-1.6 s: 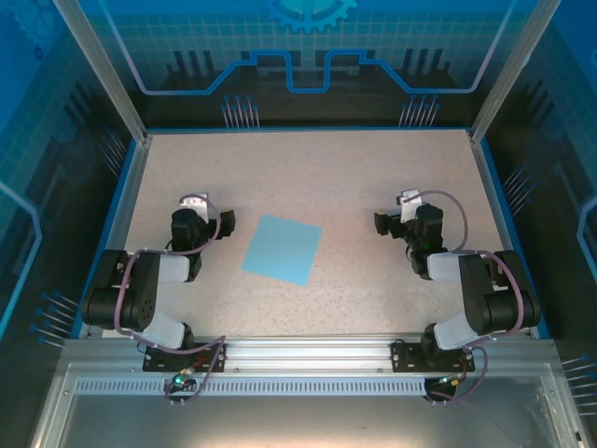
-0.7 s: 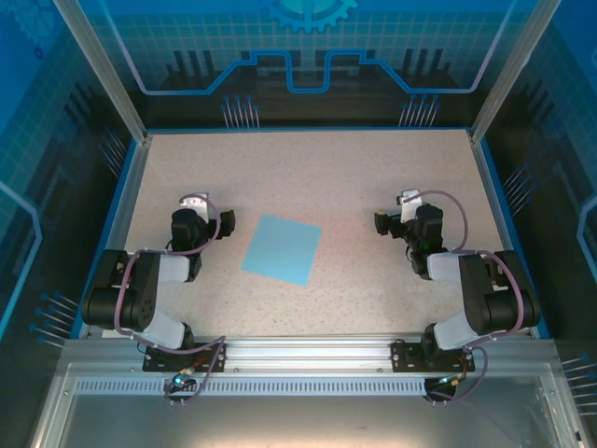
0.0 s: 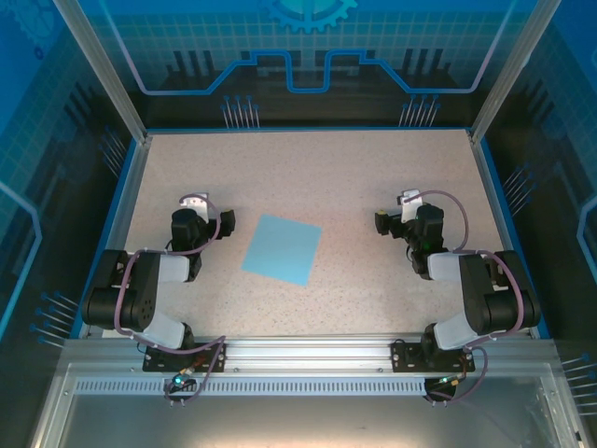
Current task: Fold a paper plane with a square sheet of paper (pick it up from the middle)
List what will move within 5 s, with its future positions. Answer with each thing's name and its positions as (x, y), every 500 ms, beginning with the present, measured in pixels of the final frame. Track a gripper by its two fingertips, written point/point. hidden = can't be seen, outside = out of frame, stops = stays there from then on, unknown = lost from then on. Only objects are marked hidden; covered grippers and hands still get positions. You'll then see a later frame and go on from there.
light blue square paper sheet: (283, 249) (283, 249) (283, 249) (286, 251) (291, 254) (297, 257) stops
robot's left gripper: (197, 211)/(227, 211) (191, 201)/(222, 200) (201, 221)/(226, 210) (230, 249)/(255, 240) (214, 251)/(241, 241) (225, 255)/(251, 246) (212, 254)/(240, 244) (207, 257)/(236, 248) (211, 257)/(239, 248) stops
robot's right gripper: (381, 212)/(412, 206) (384, 199)/(416, 194) (343, 229)/(370, 227) (285, 258)/(309, 249) (271, 277)/(293, 269) (312, 275)/(333, 266) (278, 259)/(308, 245) (281, 264)/(310, 253) stops

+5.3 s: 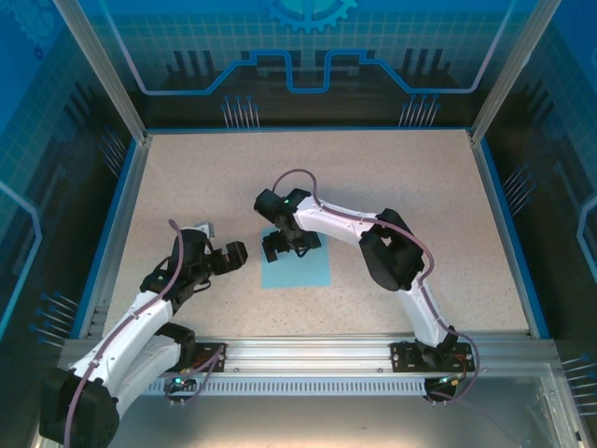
robot's right gripper: (277, 258)/(307, 249) (276, 258)/(307, 251) (280, 258)/(304, 252) (279, 244)/(297, 241) (278, 257)/(309, 249) (281, 261)/(309, 254) (285, 256)/(301, 252) (275, 248)/(300, 242) (274, 263)/(304, 253) (281, 262)/(302, 255) (285, 257)/(297, 254)

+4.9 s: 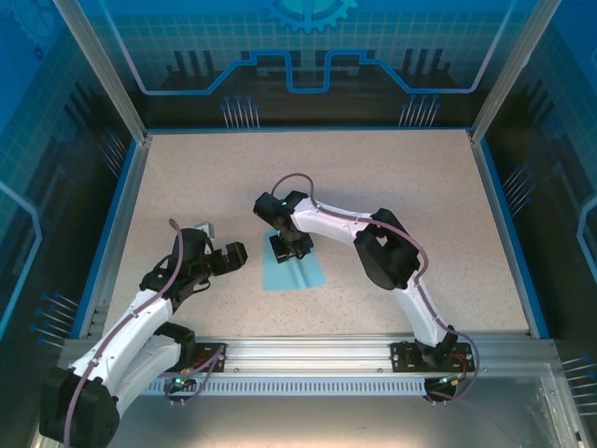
light blue square paper sheet: (291, 259) (296, 252) (304, 249) (316, 252) (322, 255) stops
robot's left gripper: (212, 259)/(241, 251) (215, 258)/(243, 249) (243, 255)/(269, 251) (269, 258)/(292, 255) (288, 253)/(302, 250) (297, 255)/(306, 252) (296, 254)/(306, 251) (289, 246)/(299, 243) (286, 248)/(297, 245) stops
robot's right gripper: (285, 260)/(298, 256) (283, 246)/(294, 245) (310, 252)/(325, 256) (323, 255)/(342, 257) (333, 256)/(348, 257) (329, 261)/(347, 259) stops

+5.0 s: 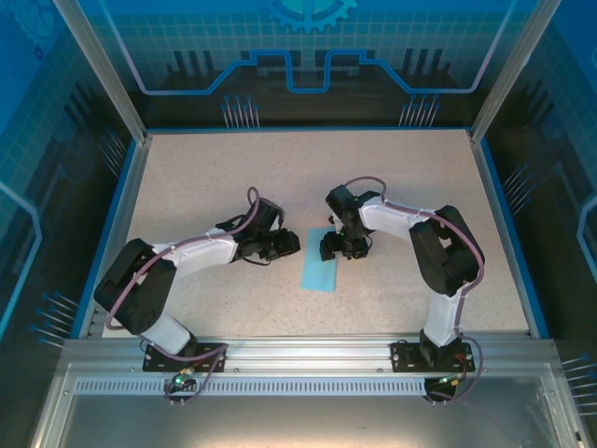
robot's left gripper: (290, 250)/(298, 248) (298, 252)/(303, 251) (297, 252)/(303, 250) (306, 251)/(307, 251) (309, 257)/(310, 257) stops
robot's right gripper: (328, 260)/(349, 259) (328, 260)/(348, 259) (329, 261)/(348, 259) (329, 261)/(349, 259) (329, 261)/(349, 259) (327, 261)/(348, 258) (327, 248)/(337, 248) (326, 258)/(329, 259) (328, 263)/(332, 264) (327, 260)/(332, 261) (329, 273)/(334, 274)

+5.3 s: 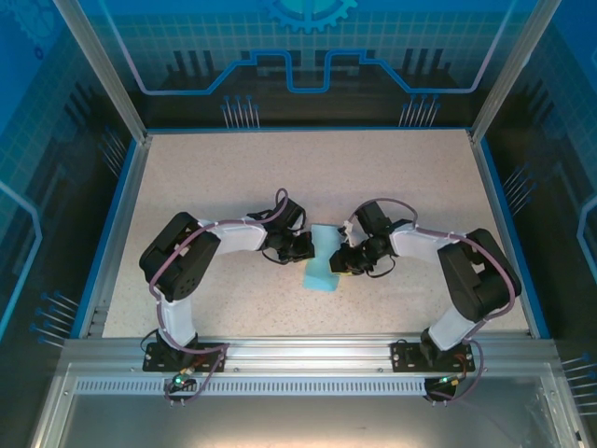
robot's right gripper: (330, 271)/(335, 272) (327, 284)/(332, 285) (328, 284)/(333, 285) (330, 289)/(335, 290) (330, 287)/(336, 288) (331, 261)/(336, 262) (330, 266)/(336, 267) (329, 252)/(335, 254) (330, 254)/(337, 255) (330, 247)/(336, 249) (328, 238)/(334, 240)

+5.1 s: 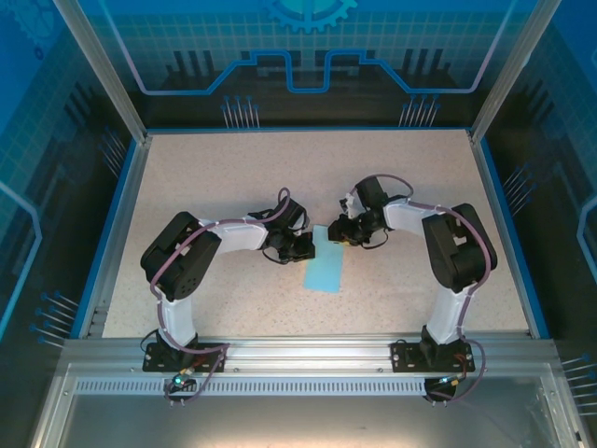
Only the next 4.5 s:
robot's right gripper: (328, 240)/(335, 242) (330, 238)/(336, 240) (330, 236)/(336, 238) (331, 228)/(339, 230) (333, 231)/(340, 233) (332, 226)/(339, 229) (334, 225)/(341, 228) (334, 242)/(342, 245) (333, 250)/(341, 252) (333, 267)/(342, 269)

